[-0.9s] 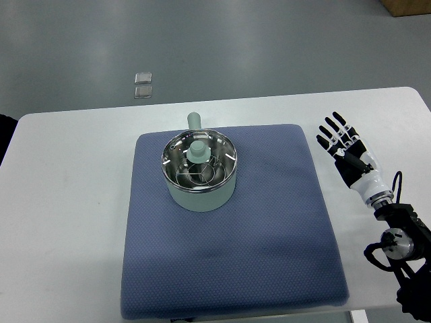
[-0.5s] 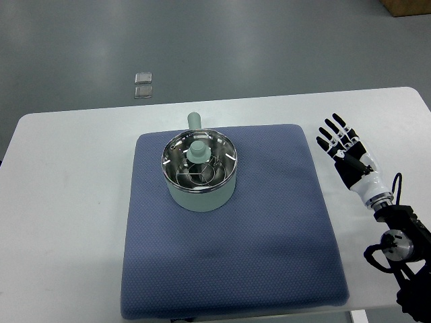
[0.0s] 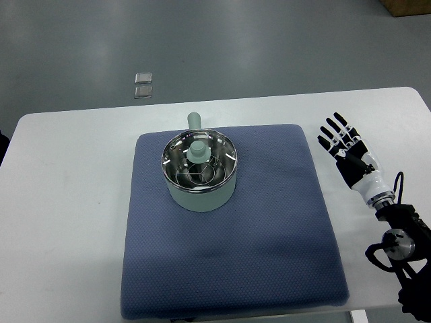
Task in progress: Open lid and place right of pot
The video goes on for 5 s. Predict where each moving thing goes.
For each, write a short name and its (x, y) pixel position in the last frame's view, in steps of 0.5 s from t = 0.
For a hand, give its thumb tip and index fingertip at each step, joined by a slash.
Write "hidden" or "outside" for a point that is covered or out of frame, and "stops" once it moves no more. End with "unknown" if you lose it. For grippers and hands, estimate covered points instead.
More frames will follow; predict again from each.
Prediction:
white and black robot hand: (340, 153)/(319, 138) (343, 149)/(323, 134) (332, 128)/(326, 118) (316, 108)/(316, 94) (267, 114)/(257, 78) (225, 135)/(194, 97) (218, 144)/(184, 116) (218, 149)/(187, 133) (213, 154)/(184, 146) (209, 154)/(184, 148) (207, 153)/(185, 148)

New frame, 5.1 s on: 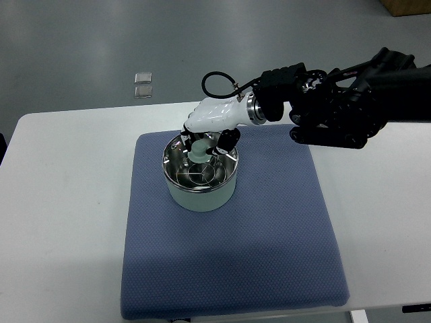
glass lid with green knob: (200, 159) (196, 158) (220, 119) (239, 139) (258, 160) (277, 180) stops
white and black robot hand: (207, 152)/(185, 147) (203, 149)/(183, 145) (229, 112)/(209, 106) (248, 133)/(229, 126) (267, 154)/(249, 146) (286, 175)/(269, 166) (296, 157)/(277, 133) (307, 133)/(291, 101) (316, 98)/(323, 84) (332, 111)/(322, 104) (337, 127)/(319, 116)

